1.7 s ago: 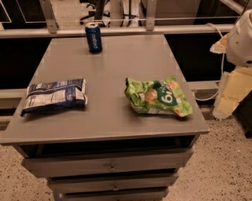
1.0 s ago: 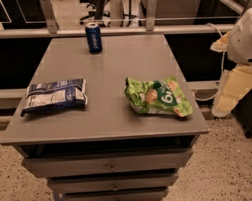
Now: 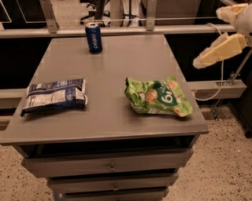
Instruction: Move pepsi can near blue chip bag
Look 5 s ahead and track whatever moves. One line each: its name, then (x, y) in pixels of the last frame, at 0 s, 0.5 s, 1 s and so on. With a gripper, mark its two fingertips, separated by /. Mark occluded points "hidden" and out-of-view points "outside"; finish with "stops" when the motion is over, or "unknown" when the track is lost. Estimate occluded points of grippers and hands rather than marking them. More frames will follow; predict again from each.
robot gripper with yellow fingers: (195, 64)/(218, 13) (177, 49)/(205, 5) (165, 42)/(195, 5) (156, 42)/(186, 8) (146, 47)/(178, 12) (134, 51)/(166, 21) (122, 56)/(155, 30) (111, 57)/(142, 33) (101, 56)/(131, 33) (95, 54)/(126, 33) (90, 52)/(120, 32)

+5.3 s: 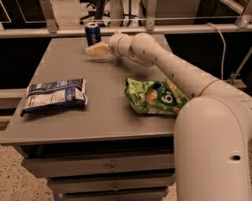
blue pepsi can: (94, 38) (94, 38) (93, 38) (95, 34) (97, 29) (99, 33) (99, 41) (98, 52) (94, 61) (92, 63) (89, 66)
robot gripper with yellow fingers: (86, 51)/(117, 32) (83, 48)/(111, 32) (80, 43)/(98, 34) (83, 38)/(98, 30) (87, 34)/(97, 26) (88, 39)/(96, 30) (89, 49)/(96, 37) (89, 61)/(94, 45) (87, 70)/(91, 54) (83, 72)/(88, 56) (79, 75)/(85, 59)

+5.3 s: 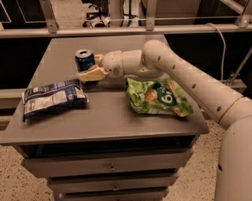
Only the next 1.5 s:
robot gripper with yellow fingers: (77, 76)/(83, 61) (83, 75)/(92, 53) (89, 75)/(101, 45) (93, 74)/(108, 40)

